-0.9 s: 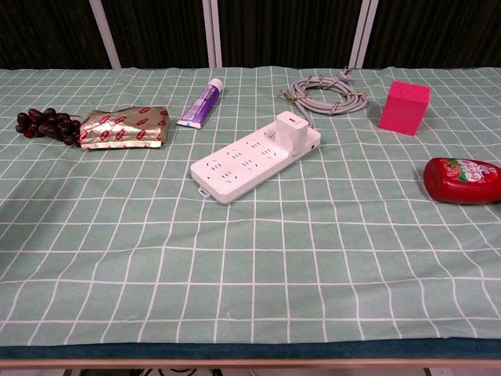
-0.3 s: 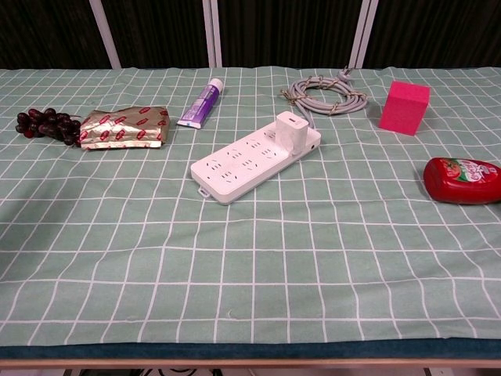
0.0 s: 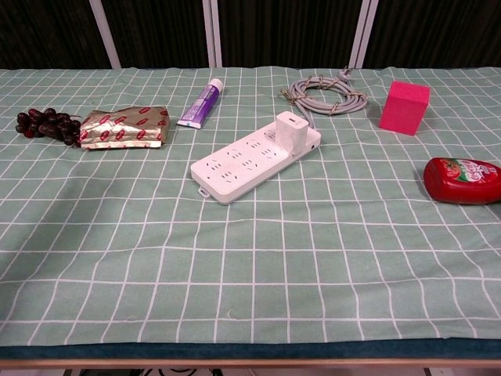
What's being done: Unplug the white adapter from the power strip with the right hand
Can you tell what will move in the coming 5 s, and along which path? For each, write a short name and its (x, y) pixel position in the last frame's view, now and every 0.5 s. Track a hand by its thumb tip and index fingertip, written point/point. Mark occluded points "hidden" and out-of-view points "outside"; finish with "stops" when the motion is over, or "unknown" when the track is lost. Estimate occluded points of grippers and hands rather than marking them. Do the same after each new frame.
left hand: outside (86, 138)/(131, 77) (189, 162)/(229, 116) (208, 188)/(245, 148) (214, 204)/(250, 166) (214, 208)/(250, 170) (213, 211)/(250, 173) stops
right hand: outside outside outside (422, 101)/(390, 6) (365, 118)/(318, 35) (350, 131)/(303, 57) (334, 143)/(287, 80) (318, 153)/(274, 105) (306, 161)/(267, 120) (305, 164)/(272, 128) (299, 158)/(275, 131)

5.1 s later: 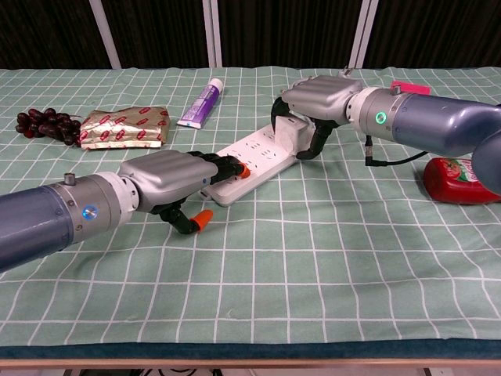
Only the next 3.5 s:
white adapter: (291, 134) (292, 134) (291, 124) (290, 118) (290, 110) (303, 79) (369, 110) (375, 156)
left hand: (211, 211)/(249, 174) (211, 212)/(249, 174) (213, 212)/(250, 173) (213, 213)/(251, 174) (215, 215)/(251, 175) (211, 142)/(241, 87) (118, 79)/(139, 0) outside
right hand: (297, 156)/(275, 131) (297, 156)/(276, 131) (299, 145)/(275, 118) (300, 139)/(275, 108) (299, 132)/(275, 98) (311, 104)/(288, 65) (377, 138)/(352, 92) (412, 164)/(376, 95)

